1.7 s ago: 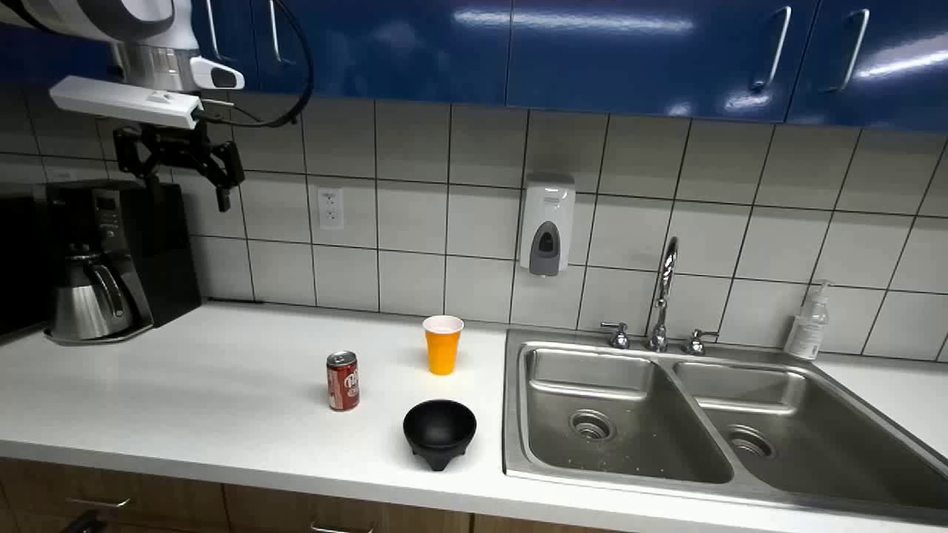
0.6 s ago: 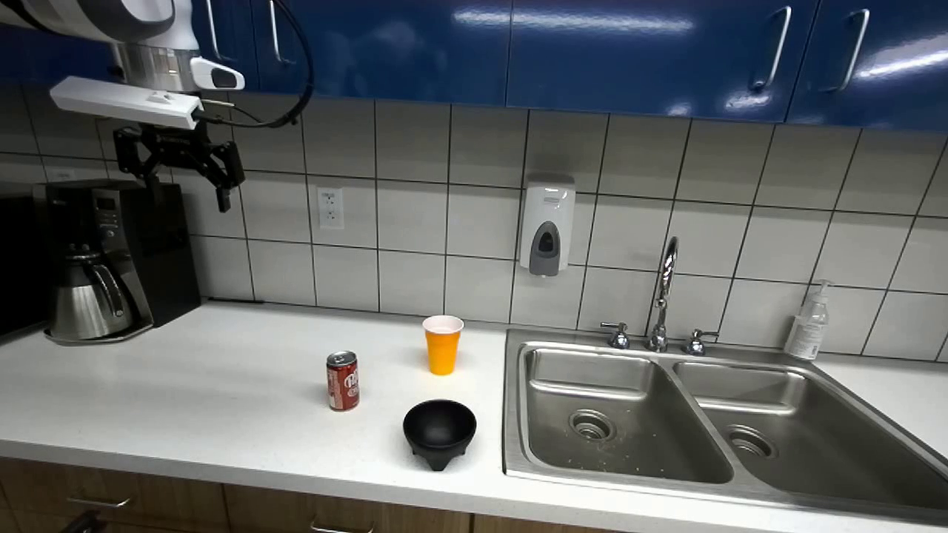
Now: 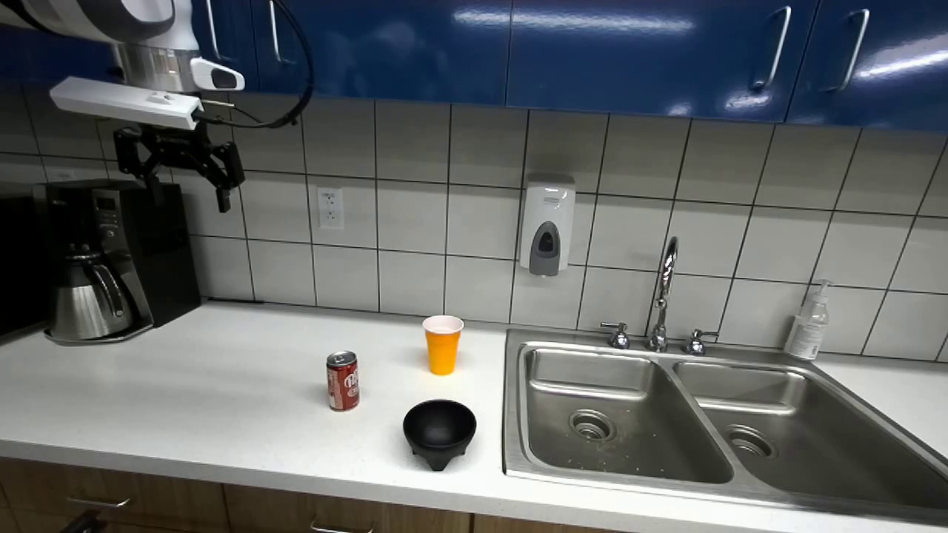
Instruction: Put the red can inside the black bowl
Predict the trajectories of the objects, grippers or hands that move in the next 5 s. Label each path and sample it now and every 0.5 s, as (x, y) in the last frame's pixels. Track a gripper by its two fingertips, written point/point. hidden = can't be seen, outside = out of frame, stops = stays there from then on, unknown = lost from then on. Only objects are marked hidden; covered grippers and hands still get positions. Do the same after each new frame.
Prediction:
gripper: (225, 209)/(161, 203) (229, 216)/(166, 210) (233, 221)/(172, 214) (241, 239)/(182, 232) (254, 259)/(200, 251) (262, 275)/(216, 266) (267, 294)/(226, 284) (282, 300)/(246, 289) (300, 309)/(267, 297) (312, 326)/(281, 314) (323, 341)/(294, 328)

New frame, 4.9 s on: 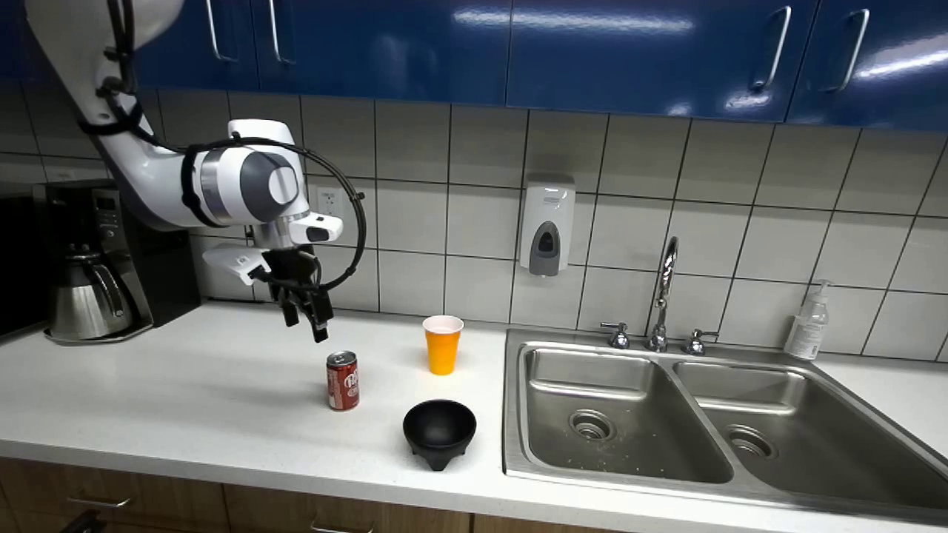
red soda can: (342, 381) (342, 381) (342, 381) (342, 381) (342, 381) (342, 381) (342, 381) (344, 377) (347, 372) (358, 349) (369, 340)
gripper: (322, 339)/(292, 326) (332, 355)/(304, 341) (341, 361)/(315, 347) (349, 367)/(326, 352) (352, 372)/(330, 357) (354, 378)/(332, 363) (352, 381)/(337, 369) (352, 380)/(338, 369) (356, 371)/(342, 360) (367, 348)/(353, 338) (377, 333)/(362, 323)

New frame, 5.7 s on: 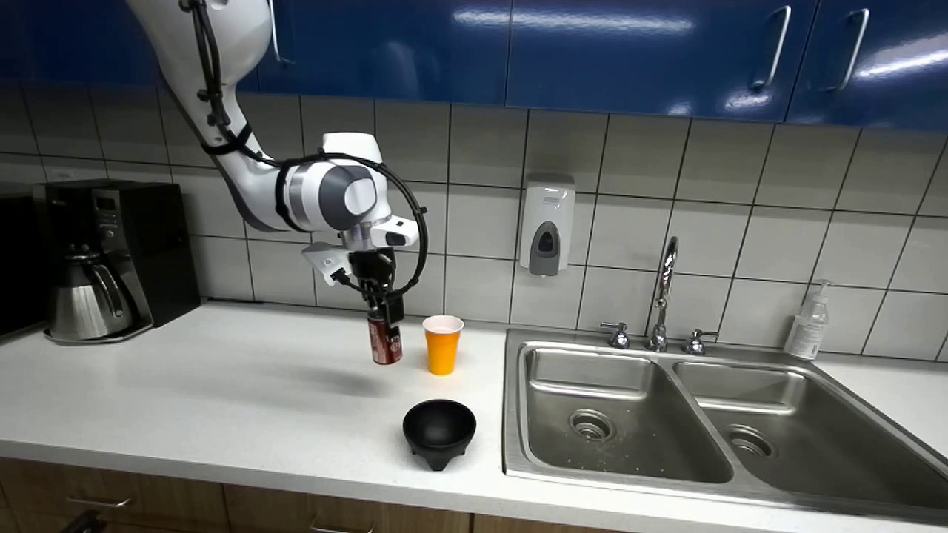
red soda can: (385, 336) (397, 341) (413, 351) (423, 364) (429, 377) (430, 388) (429, 404) (431, 418) (435, 426) stops
gripper: (394, 336)/(379, 324) (407, 341)/(392, 329) (423, 351)/(408, 338) (435, 361)/(420, 347) (440, 377)/(425, 362) (440, 388)/(425, 372) (439, 407)/(424, 390) (441, 427)/(426, 409) (447, 434)/(432, 416) (452, 430)/(430, 403) (454, 407)/(431, 382)

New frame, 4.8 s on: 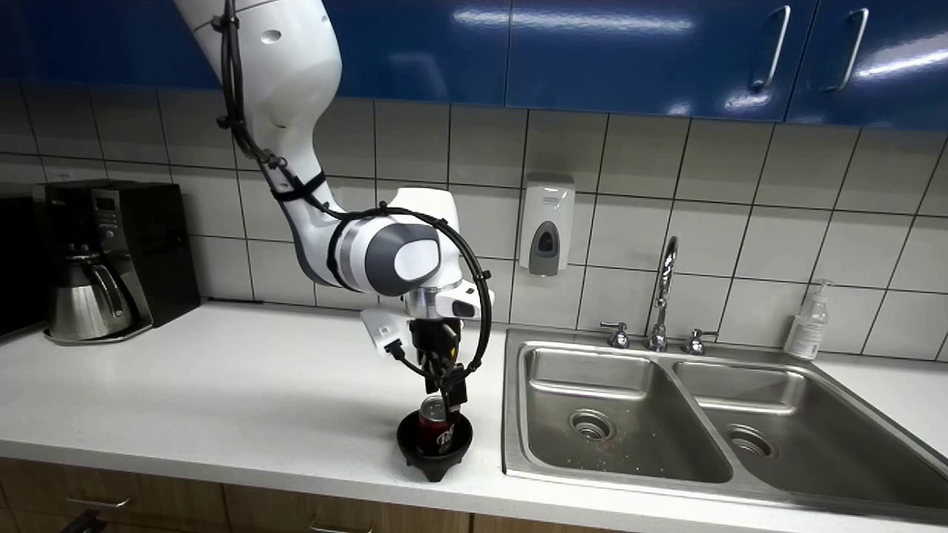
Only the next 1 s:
gripper: (454, 422)/(432, 396) (451, 382)/(426, 359) (429, 354)/(401, 334)

